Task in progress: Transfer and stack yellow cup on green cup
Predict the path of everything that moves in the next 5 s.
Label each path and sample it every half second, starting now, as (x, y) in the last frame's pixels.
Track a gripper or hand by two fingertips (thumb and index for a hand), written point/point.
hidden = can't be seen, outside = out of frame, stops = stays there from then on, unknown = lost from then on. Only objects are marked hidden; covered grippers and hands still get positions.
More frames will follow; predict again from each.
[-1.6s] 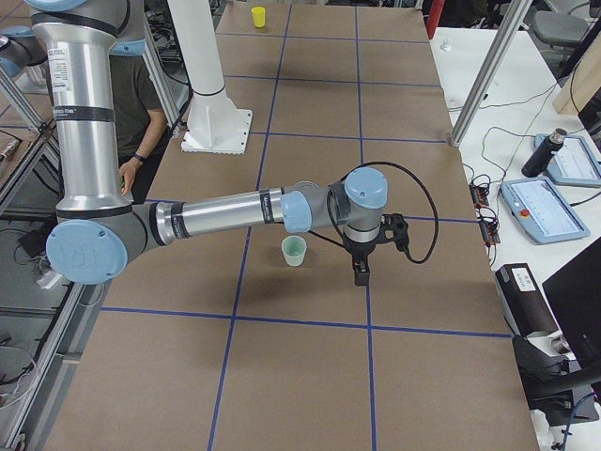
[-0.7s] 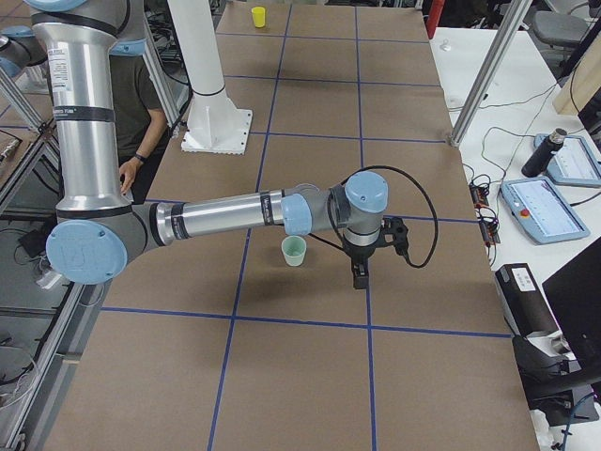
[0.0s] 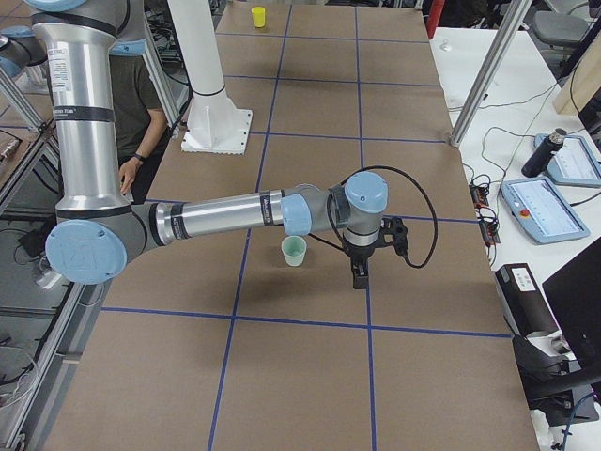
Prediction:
bystander's hand: outside outside outside outside outside outside outside (585, 27)/(589, 35) (578, 24)/(583, 33) (571, 20)/(577, 32) (567, 18)/(574, 31)
robot's left gripper: outside outside outside outside (328, 3)/(331, 8) (321, 19)/(331, 25) (306, 26)/(318, 34) (292, 28)/(306, 35) (281, 20)/(296, 23) (272, 18)/(287, 18) (261, 22)/(275, 20)
robot's right gripper: (353, 255)/(357, 285) (353, 254)/(357, 285) (352, 253)/(356, 283) (346, 250)/(350, 281) (345, 251)/(348, 282) (345, 251)/(348, 282) (345, 249)/(349, 280) (346, 243)/(351, 273) (345, 238)/(351, 269) stops

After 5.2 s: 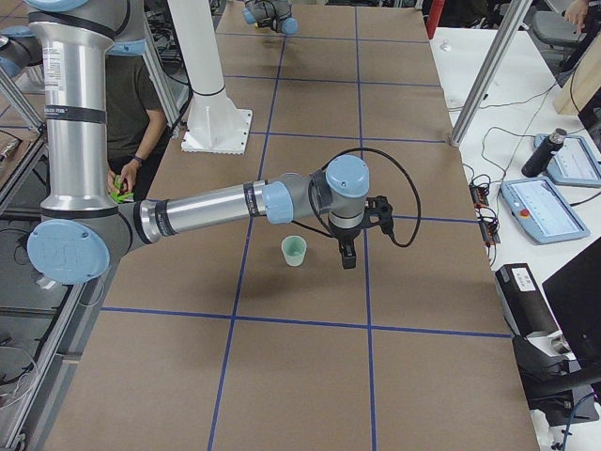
robot's left gripper: (259, 22)/(273, 21) (257, 21)/(271, 19) (255, 23)/(269, 21) (253, 21)/(267, 19) (253, 20)/(267, 18) (252, 21)/(265, 20) (252, 21)/(262, 20) (252, 13)/(262, 12) (256, 6)/(266, 7) (265, 4)/(275, 8) (284, 6)/(294, 10)
robot's right gripper: (341, 234)/(347, 263) (338, 228)/(345, 258) (338, 226)/(345, 256) (337, 225)/(344, 255) (336, 223)/(343, 252) stops

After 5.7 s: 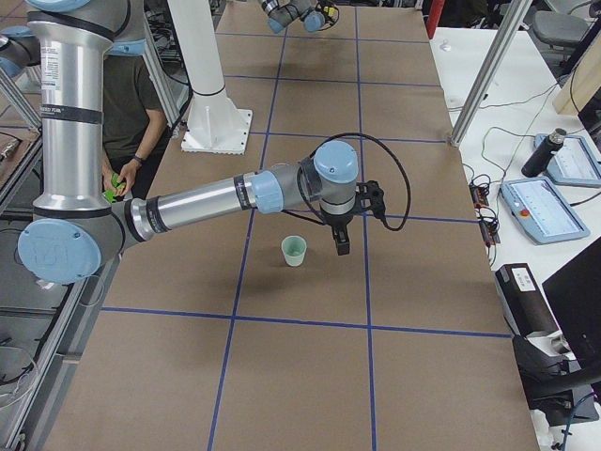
yellow cup: (327, 13) (352, 39) (377, 65) hidden hidden hidden (351, 115) (343, 115) (338, 117) (335, 118) (331, 119)
robot's left gripper: (327, 17)/(336, 23) (355, 36)/(363, 43) (375, 65)/(379, 74) (375, 92)/(375, 100) (368, 106)/(362, 114) (362, 110)/(353, 116) (357, 112)/(348, 118) (349, 113)/(338, 119) (344, 114)/(333, 120) (342, 115)/(330, 122) (337, 117)/(326, 124)
robot's right gripper: (335, 221)/(343, 250) (336, 224)/(344, 254) (337, 224)/(345, 254) (342, 217)/(352, 245) (355, 187)/(364, 213) (362, 146)/(366, 169) (359, 119)/(361, 140) (351, 109)/(352, 129) (346, 105)/(347, 126) (339, 106)/(340, 126) (338, 109)/(339, 127)

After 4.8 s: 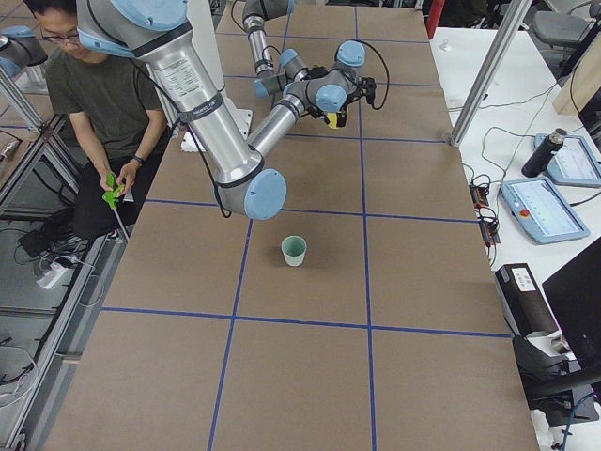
yellow cup: (332, 118) (330, 119) (328, 120) (329, 120) (331, 118) (334, 117) (336, 115) (337, 144) (338, 173) (331, 198) (318, 218)
robot's left gripper: (340, 116)/(328, 123) (335, 118)/(324, 125) (335, 118)/(324, 125) (335, 119)/(323, 125) (335, 119)/(323, 125) (336, 116)/(321, 124) (337, 111)/(321, 121) (339, 108)/(322, 118) (356, 102)/(344, 111) (382, 90)/(377, 98) (400, 58)/(397, 69)
robot's right gripper: (338, 107)/(339, 126) (337, 111)/(338, 127) (334, 111)/(335, 127) (333, 115)/(333, 124) (332, 116)/(332, 123) (331, 119)/(331, 120) (338, 119)/(338, 120) (350, 133)/(350, 134) (347, 169)/(347, 171) (330, 213)/(330, 214) (316, 230)/(316, 232)

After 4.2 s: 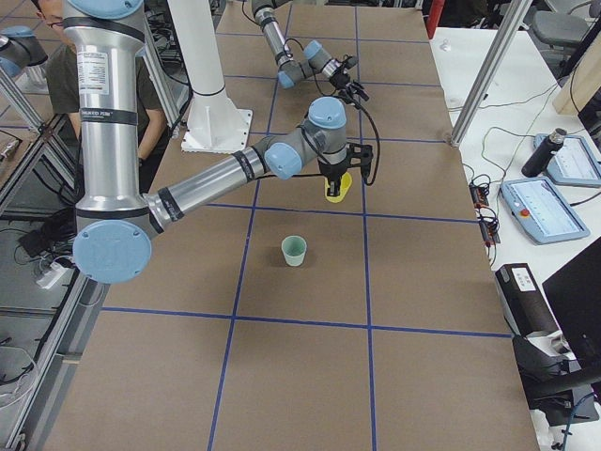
yellow cup: (338, 187) (325, 207) (312, 226) (307, 229) (303, 233) (299, 236) (297, 240) (295, 244) stops
robot's left gripper: (366, 100)/(359, 108) (393, 76)/(390, 86) (398, 47)/(396, 58) (390, 41)/(388, 51) (390, 40)/(388, 50) (391, 39)/(389, 49) (391, 39)/(389, 48) (392, 36)/(390, 45) (388, 19)/(386, 28) outside/(373, 6) outside
robot's right gripper: (338, 191)/(338, 192) (325, 224)/(325, 225) (311, 232)/(310, 233) (304, 234)/(304, 235) (300, 239)/(300, 240) (299, 245)/(299, 246) (299, 247)/(299, 249) (301, 234)/(299, 253) (320, 226)/(319, 253) (348, 237)/(347, 264) (360, 239)/(359, 268)

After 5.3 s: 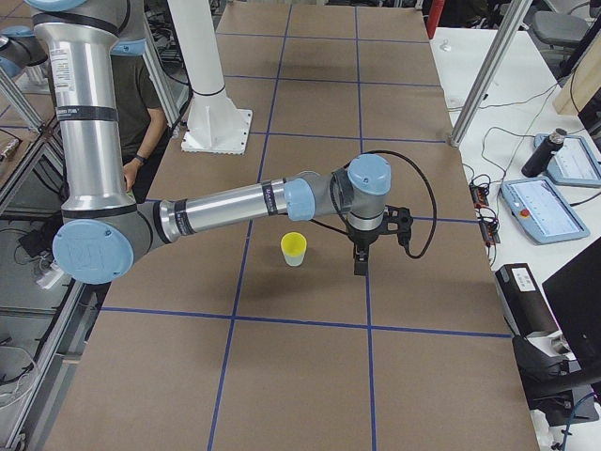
robot's right gripper: (360, 243)/(359, 272) (355, 248)/(354, 278) (351, 255)/(350, 286) (341, 264)/(343, 296) (336, 269)/(339, 301) (336, 268)/(339, 300) (334, 267)/(337, 299) (332, 267)/(334, 300) (332, 264)/(334, 296) stops

